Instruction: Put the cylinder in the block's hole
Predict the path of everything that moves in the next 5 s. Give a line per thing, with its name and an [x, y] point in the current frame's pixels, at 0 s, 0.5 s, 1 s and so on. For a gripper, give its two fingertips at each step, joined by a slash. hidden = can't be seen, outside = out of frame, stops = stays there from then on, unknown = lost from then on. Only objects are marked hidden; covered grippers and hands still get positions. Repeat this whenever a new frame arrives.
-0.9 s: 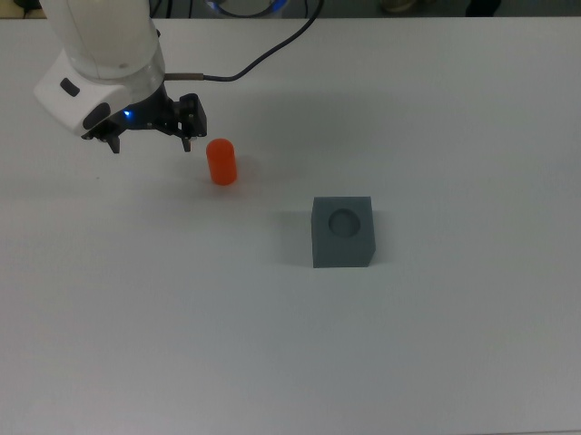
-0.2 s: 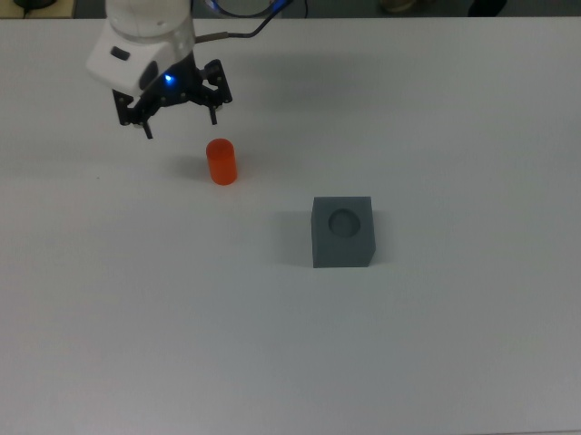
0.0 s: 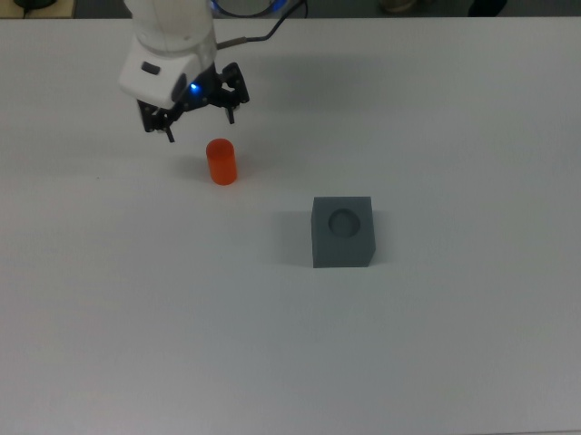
orange cylinder: [221, 161] [221, 161] [221, 161] [219, 164] [245, 160] [313, 185] [345, 208] [345, 216] [350, 212] stops
gripper: [173, 138]/[228, 121] [201, 172]/[250, 152] [197, 170]/[240, 151] [206, 168]/[231, 157] [227, 163]/[257, 153] [295, 185]/[326, 175] [330, 208]/[360, 196] [329, 218]/[359, 206] [335, 211]/[364, 199] [331, 210]/[363, 197] [278, 163]/[337, 145]

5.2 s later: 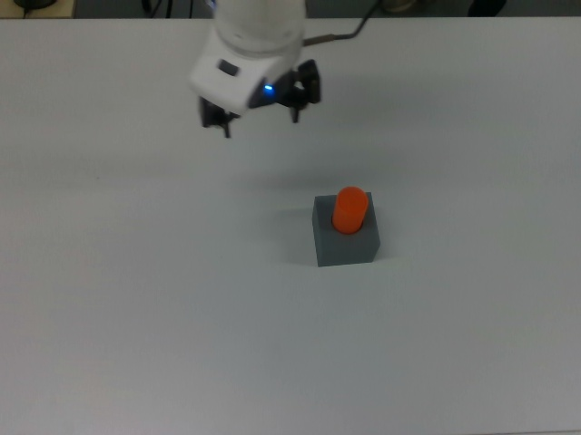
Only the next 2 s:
gripper: [231, 132]/[293, 119] [150, 120]/[215, 115] [143, 120]/[208, 116] [127, 116]/[192, 114] [125, 116]/[191, 112]

